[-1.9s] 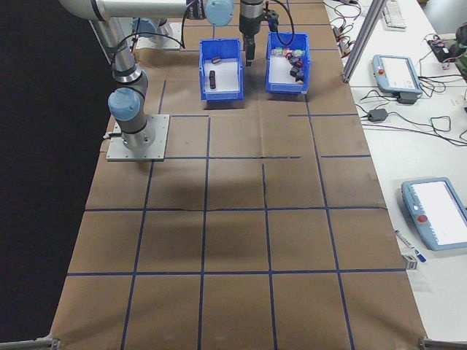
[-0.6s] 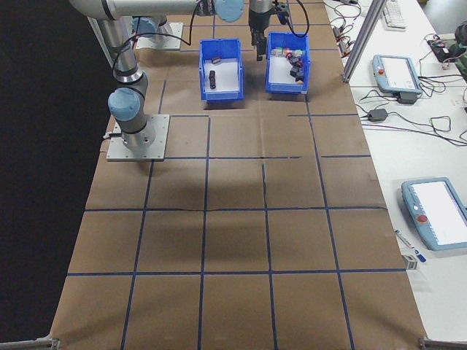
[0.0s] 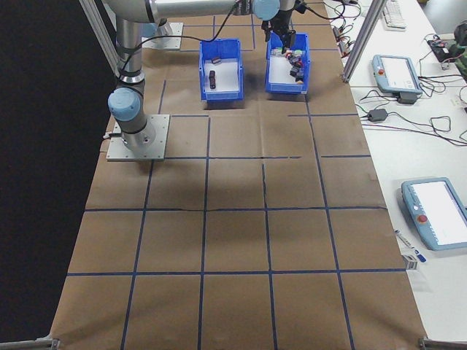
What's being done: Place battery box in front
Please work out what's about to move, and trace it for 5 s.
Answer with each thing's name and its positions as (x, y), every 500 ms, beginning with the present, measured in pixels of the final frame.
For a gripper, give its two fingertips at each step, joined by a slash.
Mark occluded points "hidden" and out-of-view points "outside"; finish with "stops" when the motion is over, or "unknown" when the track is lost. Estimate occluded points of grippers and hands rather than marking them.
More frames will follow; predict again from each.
blue bin with dark batteries: (221, 70) (221, 70) (221, 70) (221, 70) (221, 70) (221, 70) (221, 70) (225, 66) (237, 59) (266, 50) (290, 54)
blue bin with colored buttons: (287, 63) (287, 63) (287, 63) (287, 63) (289, 63) (293, 61) (298, 60) (314, 65) (328, 79) (313, 109) (284, 129)
right gripper: (285, 48)/(268, 42) (286, 41)/(267, 37) (287, 35)/(267, 34) (282, 42)/(262, 41) (279, 46)/(262, 45) (281, 46)/(269, 45) (282, 45)/(276, 45) (296, 50)/(291, 50) (308, 64)/(303, 64) (293, 91)/(288, 91) (263, 112)/(258, 112)
left gripper: outside outside (210, 39)/(213, 34) (196, 47)/(209, 45) (190, 52)/(206, 52) (193, 54)/(205, 54) (197, 56)/(205, 56) (203, 52)/(209, 52) (216, 42)/(221, 42) (243, 33)/(248, 33) (264, 38)/(269, 38)

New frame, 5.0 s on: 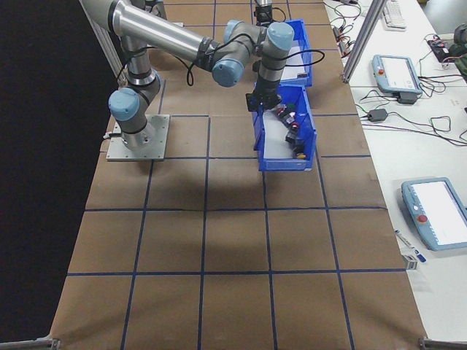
blue bin with dark batteries: (290, 54) (290, 65) (289, 67) (287, 70) stops
blue bin with colored buttons: (285, 128) (274, 132) (258, 129) (241, 126) (229, 115) (225, 95) (224, 88) (223, 81) stops
right gripper: (263, 112)/(258, 112) (254, 115)/(248, 115) (238, 112)/(233, 112) (222, 108)/(217, 108) (210, 98)/(206, 98) (206, 79)/(201, 79) (205, 73)/(201, 73) (205, 66)/(200, 66) (213, 60)/(204, 59) (227, 54)/(213, 51) (242, 48)/(222, 44)
left gripper: (264, 38)/(269, 38) (266, 47)/(271, 47) (260, 35)/(269, 36) (252, 21)/(267, 22) (247, 12)/(266, 14) outside outside outside outside outside outside

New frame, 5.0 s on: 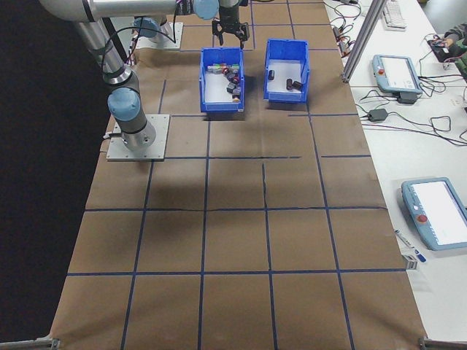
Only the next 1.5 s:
right gripper: (242, 48)/(221, 44) (252, 55)/(242, 43) (254, 61)/(249, 51) (254, 68)/(254, 59)

